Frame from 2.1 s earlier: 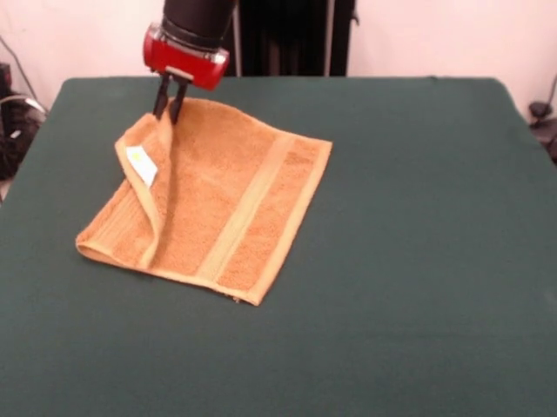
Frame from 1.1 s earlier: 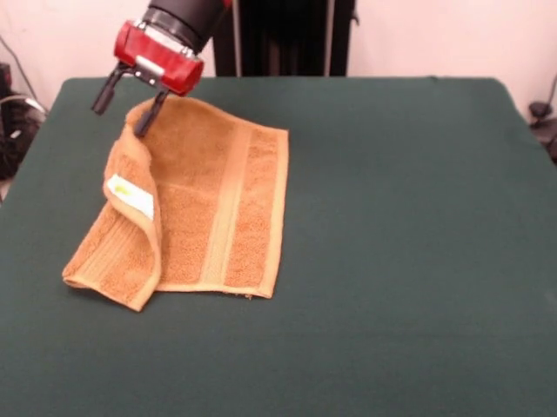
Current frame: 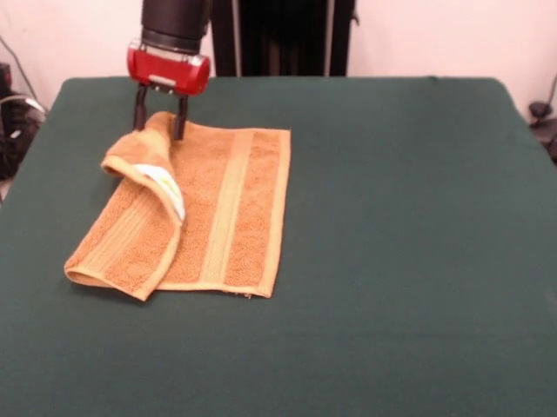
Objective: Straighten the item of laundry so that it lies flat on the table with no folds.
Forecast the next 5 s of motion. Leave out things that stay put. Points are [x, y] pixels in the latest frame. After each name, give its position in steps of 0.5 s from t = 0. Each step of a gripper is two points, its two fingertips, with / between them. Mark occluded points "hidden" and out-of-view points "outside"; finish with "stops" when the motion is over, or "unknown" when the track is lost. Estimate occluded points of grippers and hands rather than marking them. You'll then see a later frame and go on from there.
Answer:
gripper: [177, 139]/[150, 132] [198, 132]/[169, 125] [202, 132]/[172, 126] [193, 131]/[163, 126] [191, 137]/[160, 133] [182, 142]/[149, 139] [145, 141]/[113, 138] [121, 151]/[88, 147] [127, 176]/[94, 173] [151, 184]/[120, 182] [160, 188]/[128, 187]

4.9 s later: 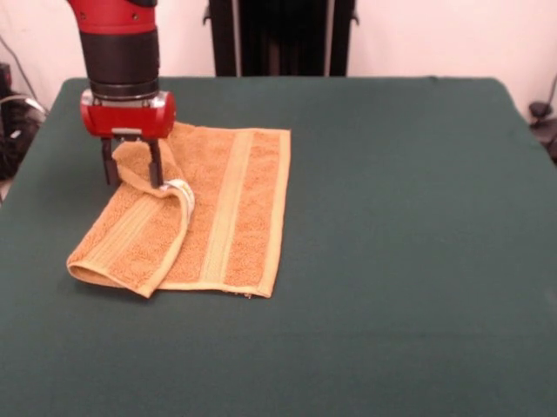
gripper: [159, 187]/[128, 186] [146, 188]/[146, 188] [138, 185]/[138, 185] [109, 166]/[109, 166] [95, 143]/[95, 143] [104, 150]/[68, 143] [109, 142]/[74, 135] [133, 168]/[99, 162] [139, 189]/[107, 184] [136, 189]/[116, 187] [128, 191]/[128, 191]

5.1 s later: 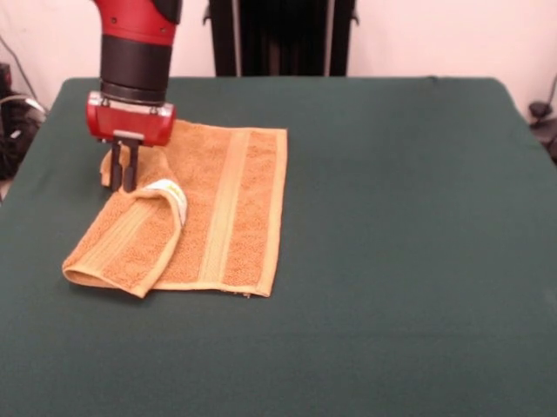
orange towel: [184, 209] [184, 208] [192, 205] [196, 199] [195, 195] [183, 190] [163, 176] stops
gripper: [129, 190]/[129, 190] [127, 190]/[127, 190] [155, 171]/[155, 171] [166, 148]/[166, 148] [160, 142]/[160, 142] [110, 104]/[110, 104] [76, 69]/[76, 69] [58, 81]/[36, 61] [41, 87]/[16, 64] [41, 102]/[17, 82] [86, 152]/[63, 136]

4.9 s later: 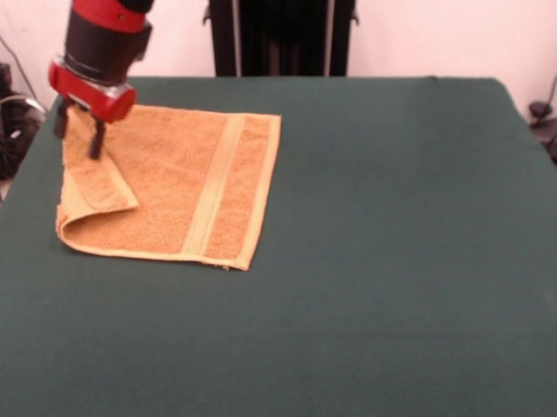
orange towel: [162, 180] [162, 180] [162, 180] [160, 181] [159, 182] [167, 184] [191, 192] [210, 197] [216, 200] stops
gripper: [91, 155]/[67, 139] [148, 160]/[122, 147] [175, 153]/[148, 140] [174, 181]/[148, 169] [174, 181]/[148, 169] [181, 181]/[154, 169] [209, 188]/[182, 176] [230, 193]/[202, 182] [233, 196]/[205, 185] [231, 199]/[203, 190] [230, 198]/[203, 192]

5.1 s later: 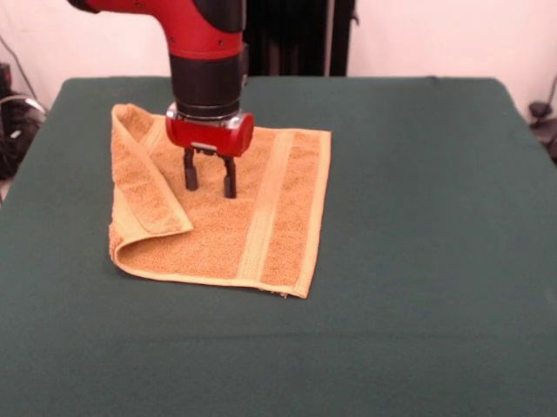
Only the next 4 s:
orange towel: [216, 202] [216, 202] [215, 202] [214, 202] [214, 202] [209, 204] [191, 206] [176, 207] [174, 208]
gripper: [230, 198]/[202, 192] [230, 198]/[201, 193] [229, 198]/[200, 194] [226, 197]/[198, 194] [225, 194]/[197, 194] [225, 191]/[197, 193] [180, 200]/[149, 201] [84, 199]/[50, 195] [34, 200]/[0, 194]

